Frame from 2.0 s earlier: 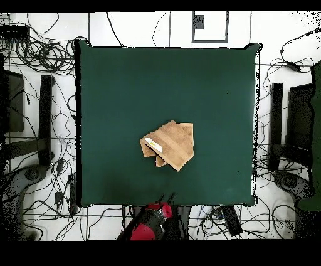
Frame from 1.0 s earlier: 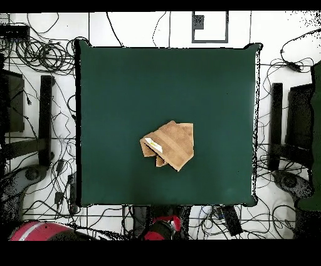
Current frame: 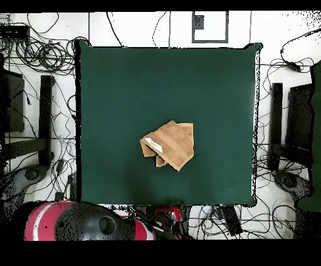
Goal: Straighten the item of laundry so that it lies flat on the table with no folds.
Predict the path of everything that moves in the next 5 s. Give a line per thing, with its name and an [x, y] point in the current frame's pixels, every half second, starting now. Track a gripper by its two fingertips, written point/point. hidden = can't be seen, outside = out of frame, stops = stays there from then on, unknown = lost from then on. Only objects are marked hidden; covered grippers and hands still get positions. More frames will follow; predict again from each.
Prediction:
gripper: [172, 202]/[180, 201] [172, 202]/[180, 202] [172, 202]/[180, 202] [172, 202]/[180, 203] [168, 197]/[176, 199] [162, 191]/[171, 193] [161, 191]/[169, 194] [162, 196]/[170, 199] [165, 199]/[173, 202] [169, 200]/[177, 203] [172, 201]/[179, 204]

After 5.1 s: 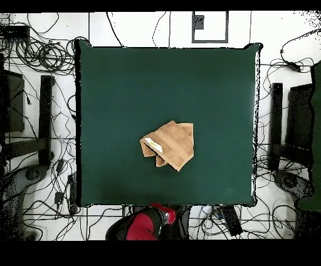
gripper: [172, 201]/[180, 204] [170, 198]/[177, 201] [168, 198]/[175, 201] [167, 194]/[174, 197] [165, 189]/[172, 191] [165, 180]/[172, 183] [167, 178]/[173, 180] [168, 177]/[174, 179] [167, 172]/[174, 174] [165, 169]/[171, 171] [164, 166]/[170, 168]

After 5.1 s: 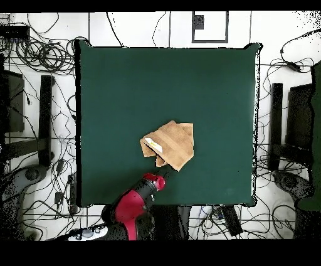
tan towel: [170, 144] [170, 144] [170, 144] [170, 144] [170, 144] [170, 144] [170, 144] [170, 143] [171, 141] [171, 139] [171, 138]
gripper: [165, 166]/[171, 167] [169, 165]/[175, 166] [168, 164]/[175, 164] [163, 162]/[170, 162] [168, 164]/[175, 163] [174, 162]/[181, 161] [173, 159]/[181, 159] [172, 154]/[180, 154] [173, 150]/[182, 151] [173, 148]/[182, 150] [172, 147]/[181, 148]

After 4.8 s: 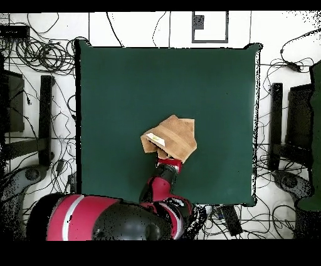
tan towel: [171, 138] [171, 137] [170, 137] [170, 135] [169, 133] [169, 130] [165, 122] [162, 117] stops
gripper: [173, 148]/[182, 149] [172, 147]/[181, 149] [165, 149]/[174, 151] [164, 145]/[173, 147] [161, 141]/[170, 144] [161, 137]/[170, 140] [173, 131]/[182, 133] [188, 124]/[198, 126] [186, 122]/[195, 125] [164, 131]/[173, 134] [153, 135]/[162, 138]

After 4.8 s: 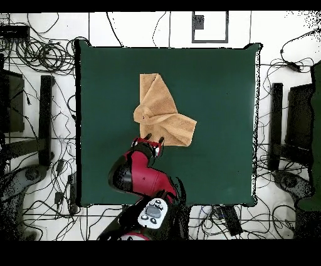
gripper: [153, 134]/[162, 136] [158, 136]/[167, 140] [165, 136]/[174, 142] [176, 141]/[183, 149] [162, 146]/[167, 155] [153, 147]/[155, 157] [148, 147]/[150, 157] [142, 147]/[144, 156] [140, 145]/[143, 154] [147, 144]/[148, 154] [145, 142]/[147, 152]

